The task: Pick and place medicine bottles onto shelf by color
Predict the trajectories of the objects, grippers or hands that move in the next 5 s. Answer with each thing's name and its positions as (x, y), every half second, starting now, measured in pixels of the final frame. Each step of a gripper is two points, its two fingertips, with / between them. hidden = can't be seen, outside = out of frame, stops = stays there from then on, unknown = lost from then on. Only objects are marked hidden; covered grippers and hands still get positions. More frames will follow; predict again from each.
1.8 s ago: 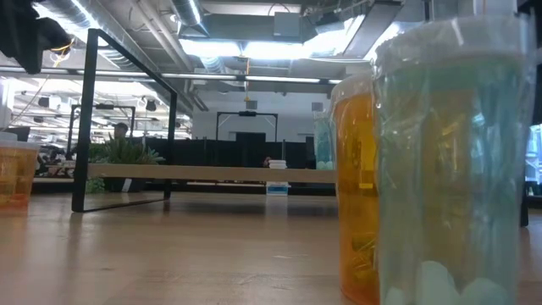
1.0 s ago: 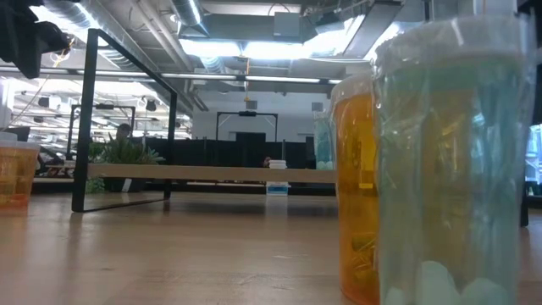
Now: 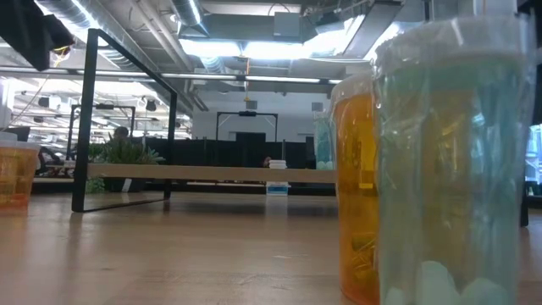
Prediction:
orange pill bottle: (12, 176) (12, 176) (12, 176) (12, 176) (12, 176) (13, 176) (13, 176) (15, 176) (18, 176) (19, 136) (21, 69)
robot's left gripper: (40, 69)/(19, 51) (41, 73)/(16, 53) (25, 100)/outside (29, 115)/outside (28, 137)/outside (37, 149)/outside (38, 164)/outside (38, 163)/outside (29, 164)/outside (28, 141)/outside (25, 64)/(1, 54)

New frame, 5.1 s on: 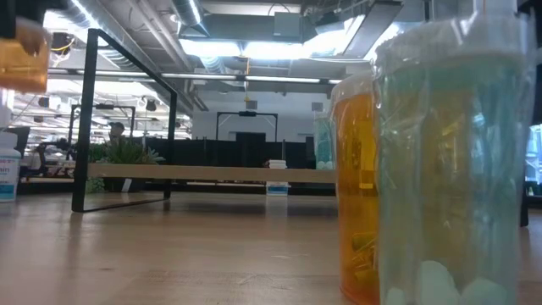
orange pill bottle: (21, 56) (48, 2) hidden hidden (207, 23) (229, 76) (253, 125) (247, 128) stops
robot's left gripper: (25, 50)/(0, 37) outside outside outside (209, 18)/(196, 3) (233, 73)/(219, 67) (256, 116)/(245, 117) (252, 120)/(238, 117) stops

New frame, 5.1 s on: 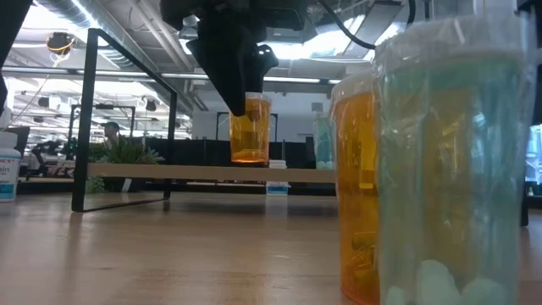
robot's left gripper: (254, 120)/(240, 116) (257, 120)/(240, 117) (254, 98)/(237, 90) (205, 17)/outside outside (49, 23)/(42, 5) outside outside outside outside (0, 131)/outside

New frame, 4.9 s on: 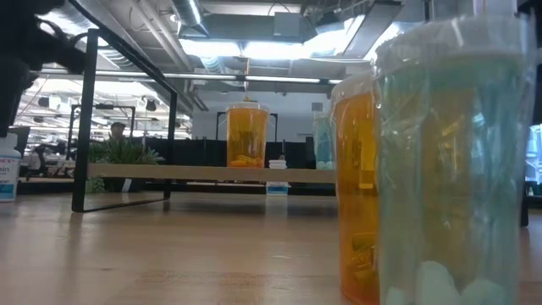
white melatonin bottle: (4, 169) (4, 169) (4, 169) (3, 169) (2, 168) (1, 168) (2, 168) (2, 140) (5, 42) (55, 3) (134, 5)
robot's left gripper: (0, 127)/outside outside outside outside outside outside outside outside outside outside outside

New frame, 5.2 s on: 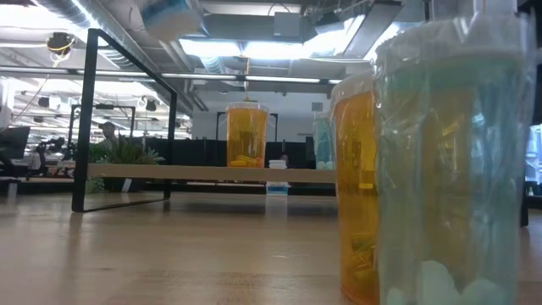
white melatonin bottle: (166, 5) (191, 37) (189, 67) (172, 97) (164, 121) (162, 126) stops
robot's left gripper: outside (196, 28)/(188, 13) (192, 61)/(185, 52) (173, 92)/(164, 86) (163, 117)/(153, 114) stops

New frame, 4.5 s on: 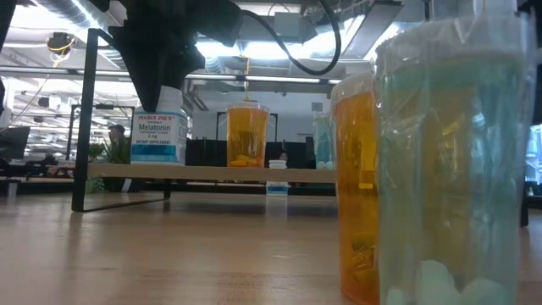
robot's left gripper: (164, 118)/(150, 113) (166, 118)/(151, 113) (166, 114)/(144, 106) (191, 54)/(173, 41) outside outside outside outside outside outside outside

